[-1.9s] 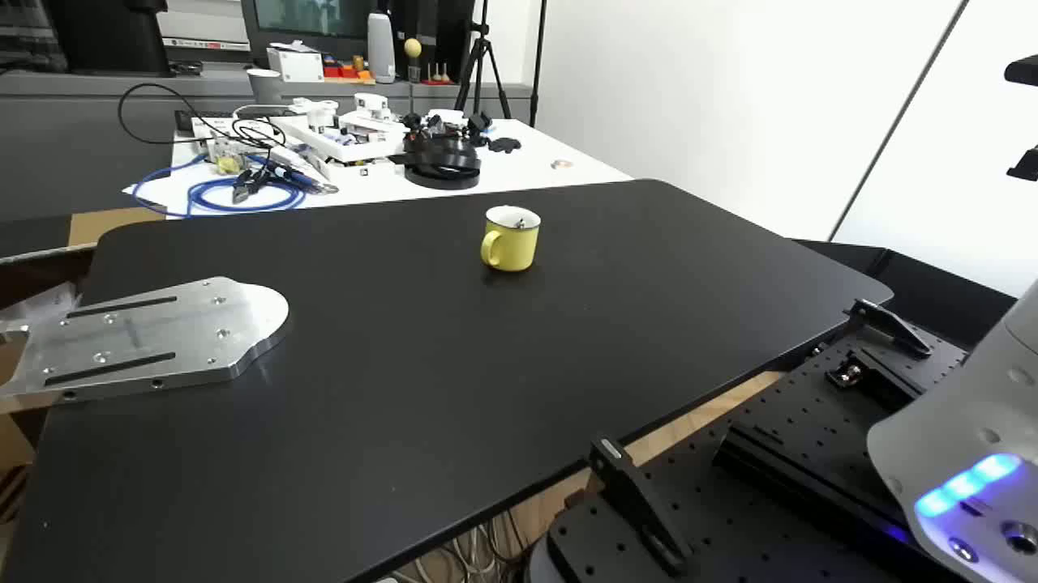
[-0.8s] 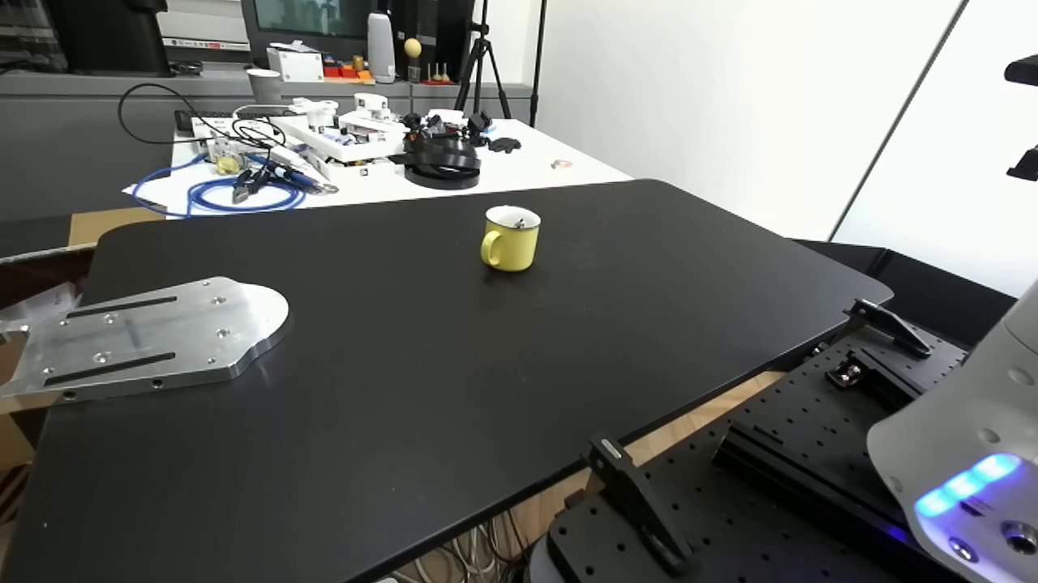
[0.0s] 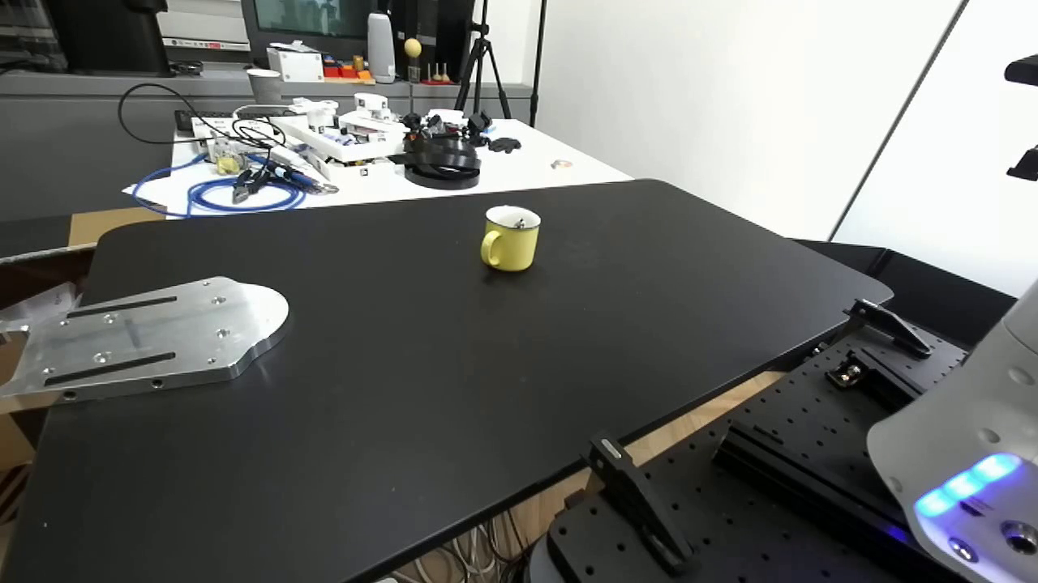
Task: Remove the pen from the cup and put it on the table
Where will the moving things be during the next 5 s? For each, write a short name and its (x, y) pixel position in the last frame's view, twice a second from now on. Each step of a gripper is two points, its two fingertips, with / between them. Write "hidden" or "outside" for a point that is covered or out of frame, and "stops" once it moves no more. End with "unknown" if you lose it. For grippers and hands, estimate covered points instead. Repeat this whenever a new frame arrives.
gripper: outside outside outside (552, 43)/(495, 21) (546, 90)/(494, 62) (559, 107)/(509, 79) (558, 110)/(508, 82) (553, 159)/(503, 135) (549, 193)/(500, 168) (548, 211)/(499, 186) (547, 219)/(498, 195)

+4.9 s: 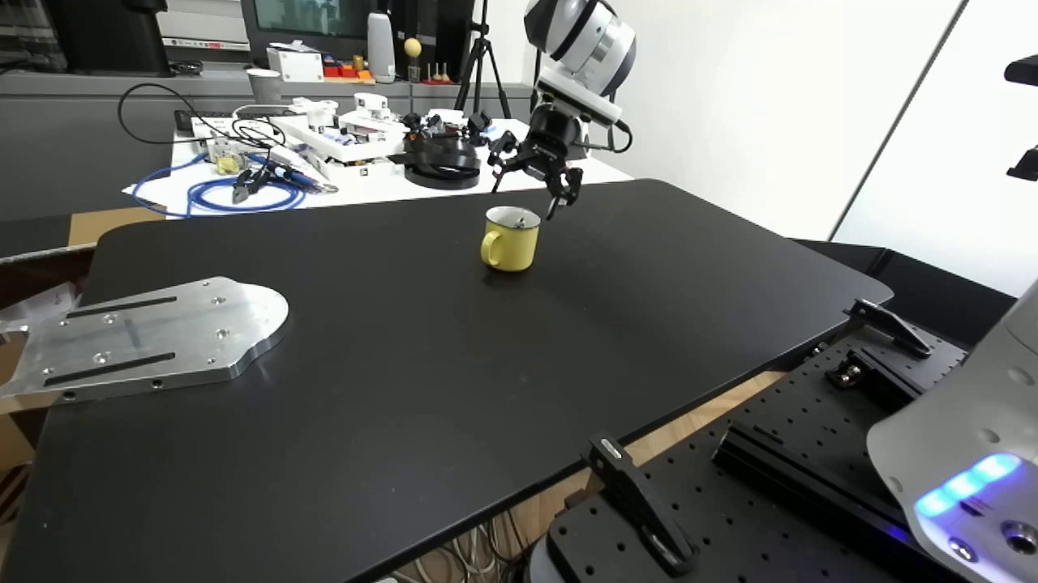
black and white pen: (511, 241) (511, 241) (511, 241) (511, 241) (510, 241) (505, 239) (502, 220) (499, 184) (504, 159) (529, 176) (553, 194)
gripper: (547, 218)/(498, 194) (545, 220)/(495, 196) (540, 223)/(491, 200) (537, 225)/(488, 203) (523, 227)/(496, 215) (514, 224)/(505, 220) (512, 209)/(503, 205) (511, 165)/(502, 160) (516, 126)/(508, 121) (551, 134)/(543, 130) (571, 174)/(564, 171)

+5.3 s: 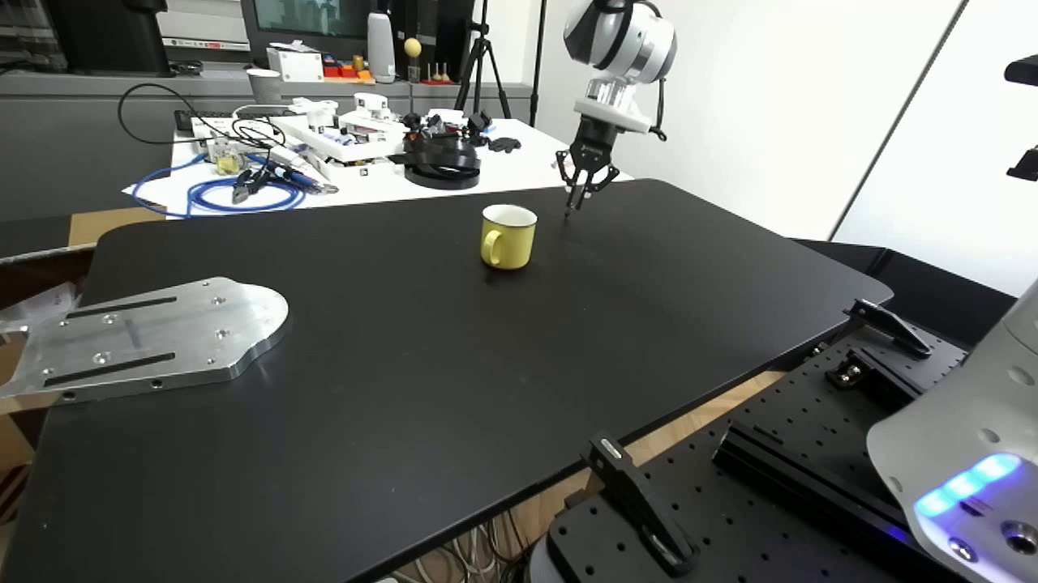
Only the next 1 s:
gripper: (577, 208)/(570, 205) (583, 233)/(572, 230) (588, 223)/(556, 215)

